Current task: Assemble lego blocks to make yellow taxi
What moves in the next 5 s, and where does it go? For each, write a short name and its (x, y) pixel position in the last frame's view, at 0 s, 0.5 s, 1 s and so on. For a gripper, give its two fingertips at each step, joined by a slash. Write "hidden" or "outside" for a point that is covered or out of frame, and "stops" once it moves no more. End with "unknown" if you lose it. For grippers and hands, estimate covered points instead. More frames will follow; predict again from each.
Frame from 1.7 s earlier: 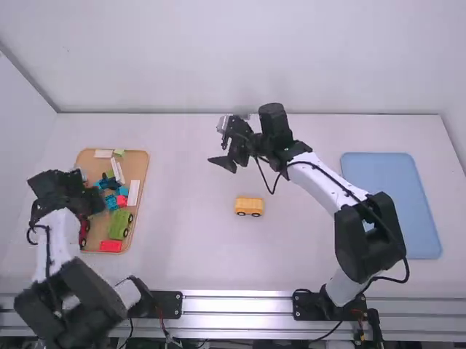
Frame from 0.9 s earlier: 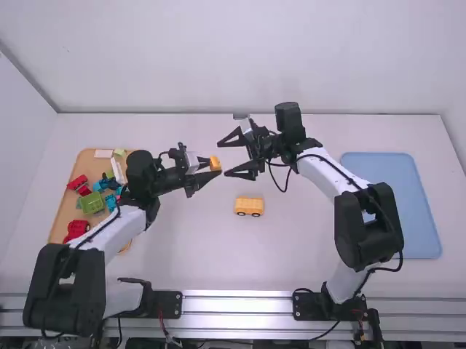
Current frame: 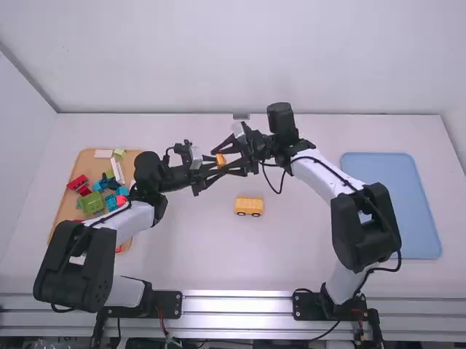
yellow lego roof block: (221, 160) (221, 160) (234, 152) (264, 166) hidden hidden (291, 209) stops
robot's left gripper: (224, 161)/(227, 169) (224, 158)/(228, 170) (221, 154)/(231, 180) (207, 160)/(225, 173) (206, 158)/(224, 172) (206, 160)/(224, 173) (200, 165)/(220, 177) (225, 179)/(228, 208) (232, 186)/(229, 215) (240, 191)/(237, 221) (240, 193)/(238, 221)
robot's right gripper: (217, 170)/(213, 154) (216, 167)/(214, 157) (218, 153)/(218, 144) (264, 176)/(269, 170) (280, 207)/(281, 199) (276, 216)/(280, 190) (282, 193)/(290, 165) (283, 218)/(290, 193) (285, 218)/(289, 203) (286, 215)/(288, 205) (286, 213)/(288, 206)

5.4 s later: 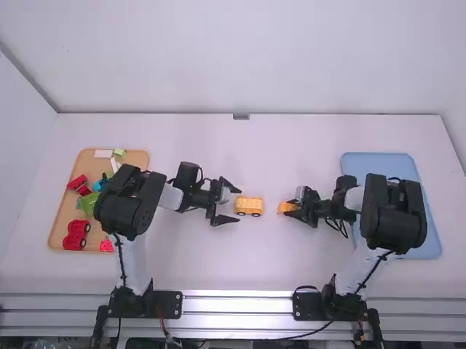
yellow lego roof block: (288, 208) (278, 205) (268, 203) (263, 200) (254, 201) stops
robot's left gripper: (242, 192)/(240, 219) (250, 194)/(248, 219) (248, 194)/(247, 217) (250, 201)/(250, 215) stops
robot's right gripper: (284, 211)/(285, 203) (266, 207)/(267, 199) (264, 207)/(265, 199) (260, 204)/(260, 196) (252, 204)/(252, 197) stops

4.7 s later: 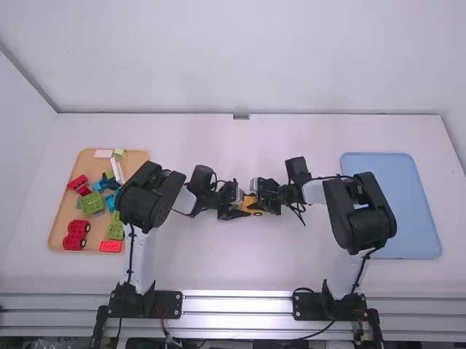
yellow wheeled lego chassis: (250, 206) (253, 207) (253, 207) (253, 207) (263, 204) (300, 191) (353, 179) (380, 187) (378, 202) stops
yellow lego roof block: (253, 201) (256, 201) (255, 202) (254, 202) (263, 199) (299, 185) (352, 174) (381, 183) (381, 198) stops
robot's left gripper: (250, 198)/(250, 213) (252, 198)/(252, 213) (252, 199)/(252, 214) (243, 196)/(246, 220) (217, 166)/(233, 190) (165, 153)/(197, 156) (161, 152)/(193, 154) (161, 154)/(193, 153) (162, 154)/(194, 157) (162, 150)/(195, 155) (172, 154)/(204, 163)
robot's right gripper: (248, 206)/(249, 198) (254, 208)/(254, 197) (256, 207)/(256, 187) (255, 216)/(257, 191) (242, 213)/(243, 195) (272, 203)/(275, 190) (345, 184)/(358, 176) (371, 185)/(387, 186) (360, 195)/(389, 199) (332, 151)/(364, 145) (274, 149)/(301, 133)

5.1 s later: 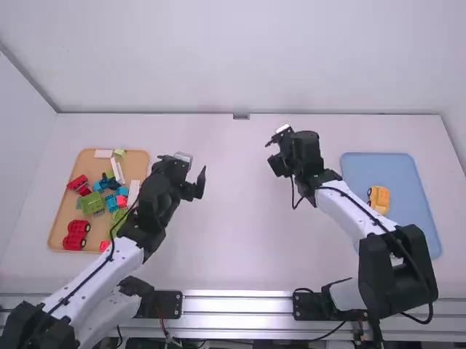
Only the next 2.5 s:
robot's left gripper: (173, 158)/(204, 168) (155, 196)/(176, 199) (153, 213)/(163, 214) (152, 203)/(154, 203) (150, 199)/(150, 199) (150, 199)/(150, 199)
robot's right gripper: (274, 155)/(300, 139) (305, 170)/(327, 165) (320, 196)/(332, 197) (322, 222)/(324, 222) (327, 210)/(327, 210) (331, 203)/(331, 203)

